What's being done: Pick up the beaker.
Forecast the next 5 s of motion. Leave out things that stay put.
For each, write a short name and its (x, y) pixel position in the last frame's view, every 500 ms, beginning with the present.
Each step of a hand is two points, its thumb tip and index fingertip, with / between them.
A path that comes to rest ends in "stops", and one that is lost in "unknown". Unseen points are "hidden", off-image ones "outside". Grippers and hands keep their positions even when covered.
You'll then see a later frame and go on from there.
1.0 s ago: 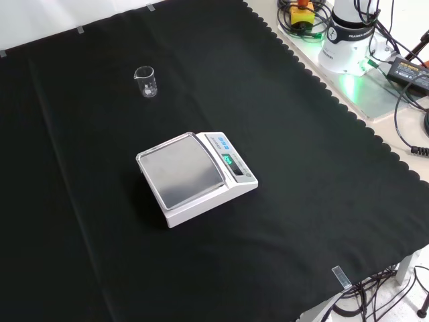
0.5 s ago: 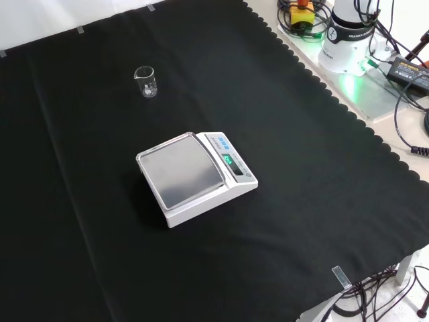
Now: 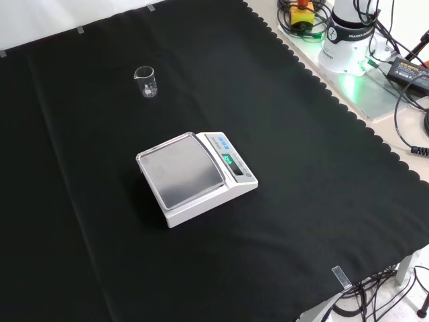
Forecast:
white five-fingered robot hand: outside outside outside (172, 21)/(119, 5) (163, 28)/(109, 11) (154, 52)/(104, 42) (145, 71)/(100, 60) (146, 85)/(104, 71) (149, 89)/(109, 78) (153, 89)/(113, 78) (158, 89)/(117, 78)

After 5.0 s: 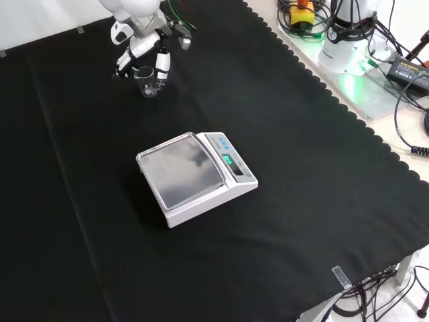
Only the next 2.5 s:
clear glass beaker: (146, 82) (147, 82) (149, 81) (151, 80) (152, 70) (152, 64)
white five-fingered robot hand: (158, 89)/(117, 78) (156, 87)/(133, 79) (159, 86)/(136, 78) (162, 85)/(139, 78) (166, 75)/(139, 69) (169, 69)/(139, 63)

